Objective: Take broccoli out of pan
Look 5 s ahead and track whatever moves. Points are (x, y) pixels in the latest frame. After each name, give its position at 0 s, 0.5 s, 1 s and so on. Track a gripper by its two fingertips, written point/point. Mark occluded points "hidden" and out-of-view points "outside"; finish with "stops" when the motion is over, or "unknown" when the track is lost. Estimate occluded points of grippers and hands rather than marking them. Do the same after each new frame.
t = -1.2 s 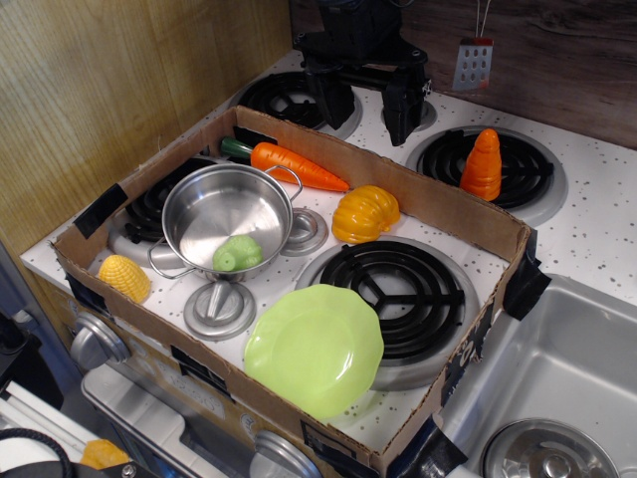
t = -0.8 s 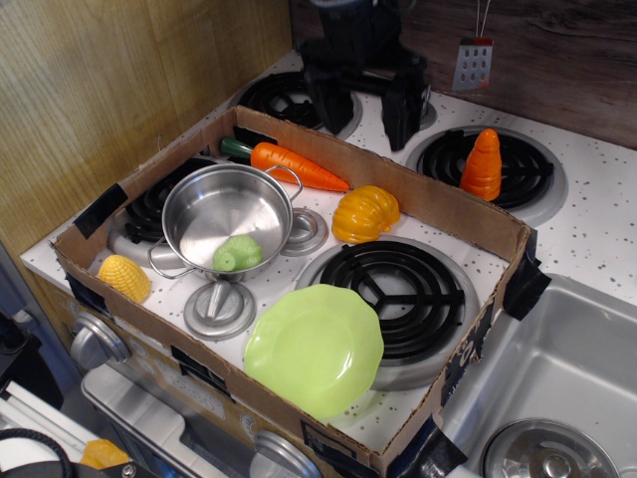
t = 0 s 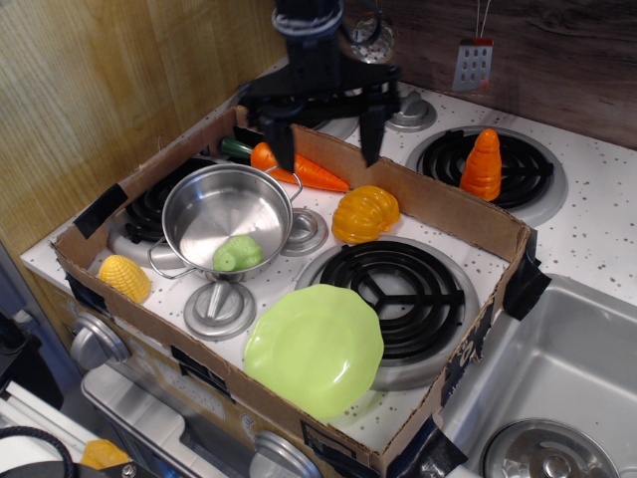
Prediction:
green toy broccoli: (237, 254) (237, 254) (237, 254) (237, 254) (237, 254) (238, 254) (238, 254) (238, 243) (240, 228) (254, 278) (263, 338)
black robot gripper: (288, 172)/(371, 165) (256, 198)/(334, 184) (213, 225)/(287, 206) (192, 248)/(263, 225) (205, 267)/(275, 247) (206, 267)/(273, 251) (207, 266)/(272, 255) (207, 255)/(269, 246) (208, 244)/(272, 229) (220, 298)/(287, 274) (230, 361)/(296, 332)

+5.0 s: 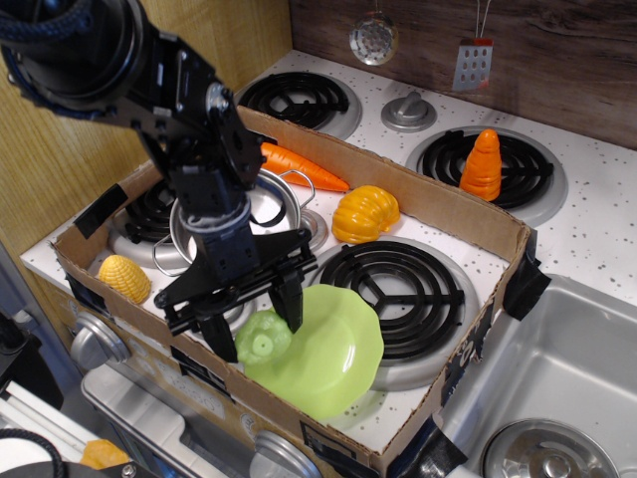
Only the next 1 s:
green toy broccoli: (263, 338) (260, 358) (261, 362)
black robot gripper: (230, 361)/(296, 332) (208, 347)/(284, 317) (196, 266)/(283, 248)

